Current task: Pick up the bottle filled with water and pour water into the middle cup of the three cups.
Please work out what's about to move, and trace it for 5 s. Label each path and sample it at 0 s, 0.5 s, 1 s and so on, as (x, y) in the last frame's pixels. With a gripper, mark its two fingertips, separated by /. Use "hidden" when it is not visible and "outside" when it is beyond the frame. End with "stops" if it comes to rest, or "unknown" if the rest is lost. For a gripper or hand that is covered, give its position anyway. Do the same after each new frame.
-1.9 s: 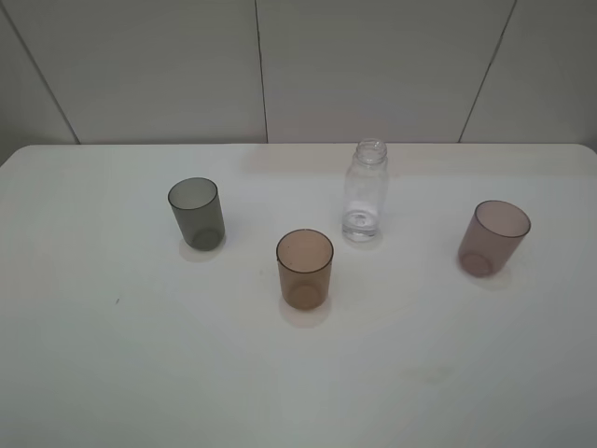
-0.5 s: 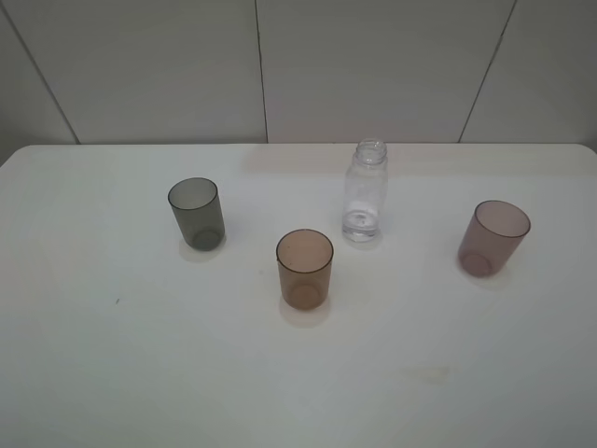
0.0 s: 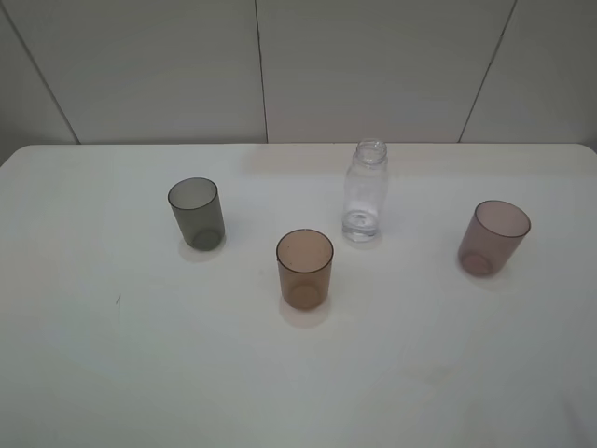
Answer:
black robot gripper: outside (453, 117)/(504, 82) (395, 159)/(465, 129) (387, 171)/(456, 143) (380, 183)/(447, 157) (367, 200)/(430, 177) (350, 206)/(408, 184) (339, 200)/(394, 181) (339, 194)/(394, 177) (338, 188)/(391, 175) (338, 187)/(387, 175)

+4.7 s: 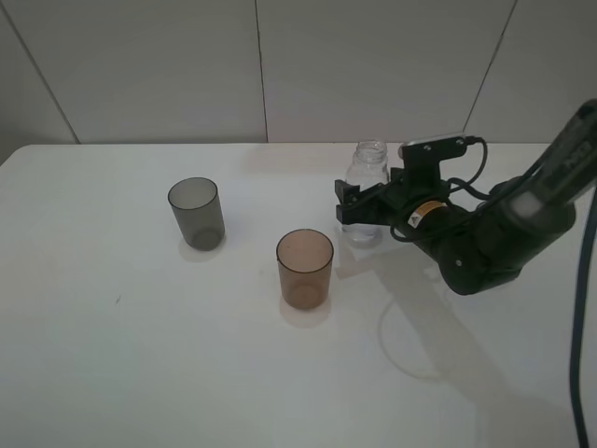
clear plastic bottle: (366, 192) (369, 191) (371, 189) (373, 182) (375, 149) (393, 151) (396, 172) (387, 188) (386, 195) (384, 200) (383, 206)
black robot gripper: (337, 187)/(389, 174) (339, 187)/(385, 175) (342, 188)/(381, 177) (342, 183)/(380, 170) (339, 161)/(378, 135) (354, 169)/(391, 133) (363, 192)/(396, 148) (366, 218)/(389, 158) (371, 234)/(385, 161) (368, 238)/(377, 162) (369, 242)/(372, 169)

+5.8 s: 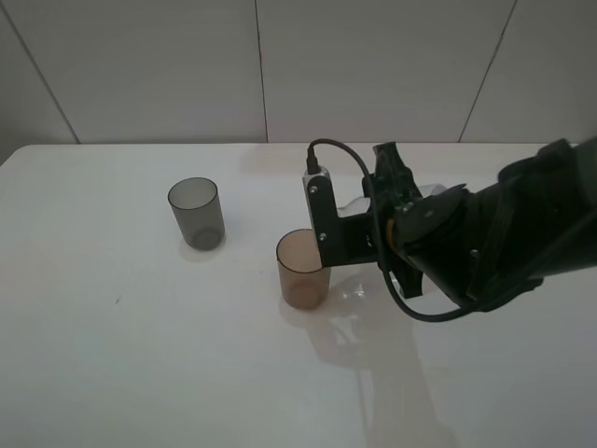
clear plastic bottle: (382, 217) (378, 204) (376, 193) (375, 187) (375, 181) (375, 177) (375, 176) (372, 176) (369, 177) (367, 174) (354, 151)
black robot gripper: (373, 250)/(368, 183) (373, 239)/(361, 172) (375, 230)/(351, 166) (374, 224)/(345, 162) (374, 218)/(342, 158) (374, 215)/(340, 156) (375, 214)/(338, 158) (373, 215)/(333, 161) (370, 217)/(330, 162) (367, 213)/(328, 159) (348, 194)/(321, 134)

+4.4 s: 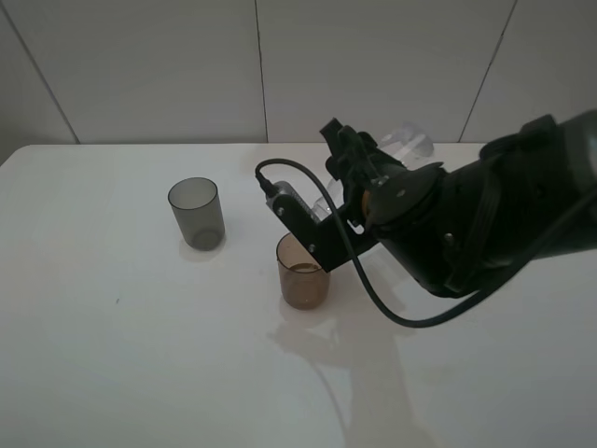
clear plastic bottle: (369, 177) (358, 159) (340, 114) (339, 108) (332, 140) (326, 168) (327, 175) (329, 184) stops
black robot gripper: (370, 217)/(330, 162) (353, 200)/(319, 145) (326, 166)/(332, 82) (305, 130)/(337, 95) (300, 157)/(331, 128) (297, 179)/(326, 155) (297, 184)/(326, 161) (289, 183)/(339, 155) (302, 105)/(356, 74) (423, 94)/(481, 59) (486, 88)/(546, 51)

